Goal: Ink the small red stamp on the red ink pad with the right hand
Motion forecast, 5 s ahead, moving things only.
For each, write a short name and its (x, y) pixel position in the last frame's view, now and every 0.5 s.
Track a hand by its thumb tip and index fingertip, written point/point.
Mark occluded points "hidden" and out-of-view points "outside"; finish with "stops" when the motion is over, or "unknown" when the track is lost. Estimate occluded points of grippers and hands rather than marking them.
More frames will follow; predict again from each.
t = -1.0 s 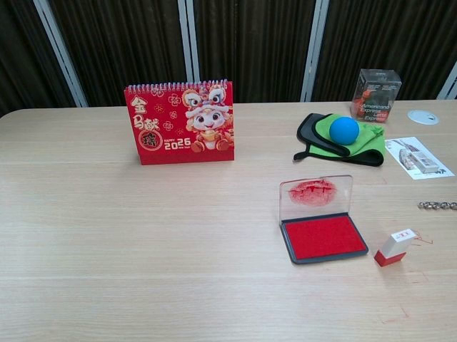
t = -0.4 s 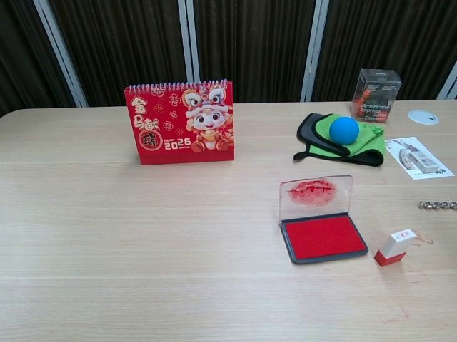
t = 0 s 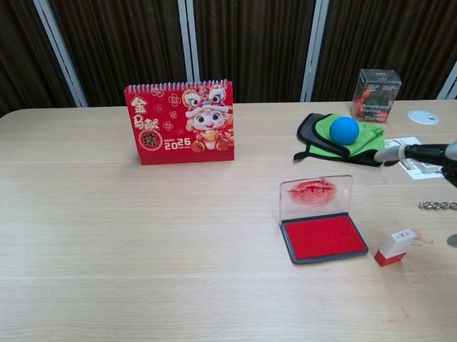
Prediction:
small red and white stamp: (394, 248) (394, 248) (394, 248) (394, 247) (392, 238) (360, 200) (329, 212) (324, 225) (327, 229) (335, 218) (375, 191)
right robot hand: (448, 241)/(376, 157) (414, 252)/(369, 211) (406, 252)/(374, 228) (405, 249)/(386, 235) (400, 237)/(389, 226) (368, 197)/(356, 186) (333, 209)/(324, 198) (327, 224)/(317, 213) (329, 227)/(320, 218) (338, 217)/(329, 207) (380, 189)/(372, 178)

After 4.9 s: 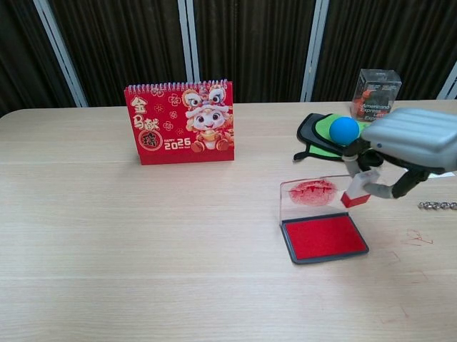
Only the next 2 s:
small red and white stamp: (359, 189) (420, 195) (418, 212) stops
right robot hand: (364, 187)/(356, 176) (424, 194)/(416, 183) (423, 209)/(414, 199) (429, 220)/(417, 205) (430, 220)/(413, 200)

